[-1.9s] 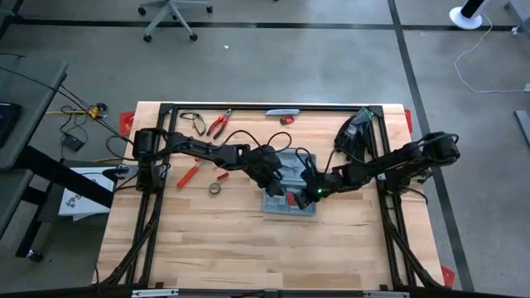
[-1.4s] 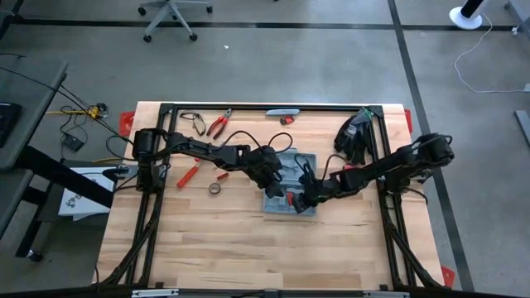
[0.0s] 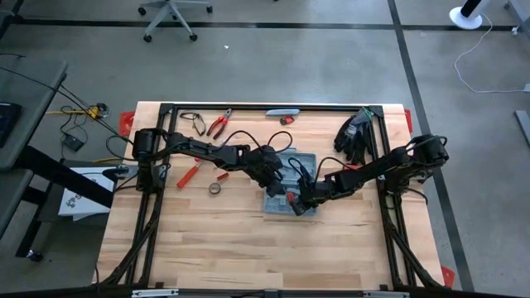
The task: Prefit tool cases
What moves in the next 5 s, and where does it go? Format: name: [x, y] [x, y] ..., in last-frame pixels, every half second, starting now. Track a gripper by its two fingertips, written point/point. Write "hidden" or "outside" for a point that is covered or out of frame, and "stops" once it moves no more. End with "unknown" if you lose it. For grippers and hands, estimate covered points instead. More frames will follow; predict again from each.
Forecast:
blue-gray plastic tool case: [291, 183] [291, 183] [291, 183] [290, 184] [290, 186] [291, 189] [293, 190] [295, 190] [296, 194] stops
robot's left gripper: [282, 189]/[285, 192] [283, 191]/[286, 193] [285, 191]/[290, 194] [285, 190]/[290, 193] [285, 192]/[290, 195] [284, 198]/[288, 202] [282, 204]/[285, 207] [288, 207]/[290, 210] [289, 203]/[291, 205] [289, 199]/[291, 201] [287, 196]/[289, 199]

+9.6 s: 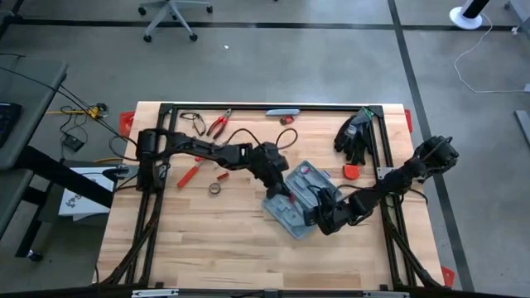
blue-gray plastic tool case: [301, 199] [299, 186] [297, 180] [297, 180] [298, 181] [299, 182] stops
robot's right gripper: [309, 214]/[309, 214] [311, 200]/[311, 200] [306, 190]/[306, 190] [307, 190]/[307, 190] [307, 190]/[307, 190] [304, 191]/[304, 191] [302, 196]/[302, 196] [304, 207]/[304, 207] [299, 210]/[299, 210] stops

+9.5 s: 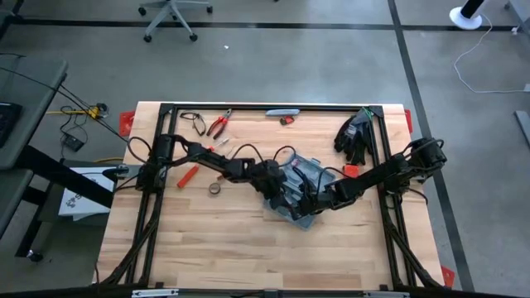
blue-gray plastic tool case: [300, 191] [300, 191] [300, 191] [301, 192] [301, 192] [300, 193] [300, 194] [300, 196] [302, 201] stops
red bit holder: [291, 209] [291, 209] [291, 209] [293, 210] [293, 211] [291, 212] [291, 212] [294, 215] [302, 221] stops
robot's left gripper: [286, 203]/[288, 205] [286, 203]/[287, 204] [288, 208]/[288, 208] [288, 208]/[288, 208] [284, 213]/[284, 213] [290, 207]/[290, 207] [279, 180]/[279, 180] [269, 200]/[269, 200] [271, 215]/[271, 215] stops
robot's right gripper: [296, 211]/[296, 211] [297, 211]/[297, 211] [297, 211]/[297, 211] [297, 212]/[297, 212] [296, 212]/[296, 212] [293, 202]/[293, 202] [323, 210]/[323, 210] [331, 211]/[331, 211] [312, 192]/[312, 192] [342, 190]/[342, 190] [334, 203]/[334, 203]

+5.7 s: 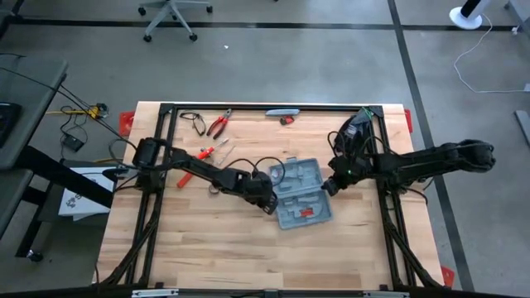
red bit holder: hidden hidden hidden hidden hidden hidden hidden hidden [224, 175] [231, 177] [256, 195]
robot's left gripper: [268, 200]/[268, 200] [253, 180]/[253, 180] [227, 168]/[227, 168] [230, 170]/[232, 172] [220, 167]/[225, 172] [222, 172]/[227, 178] [217, 171]/[222, 177] [218, 171]/[223, 177] [218, 173]/[223, 179] [224, 177]/[224, 178] [256, 205]/[256, 205]
robot's right gripper: [322, 188]/[322, 188] [330, 194]/[330, 194] [319, 192]/[319, 192] [321, 169]/[321, 169] [320, 174]/[320, 174] [319, 179]/[319, 179] stops

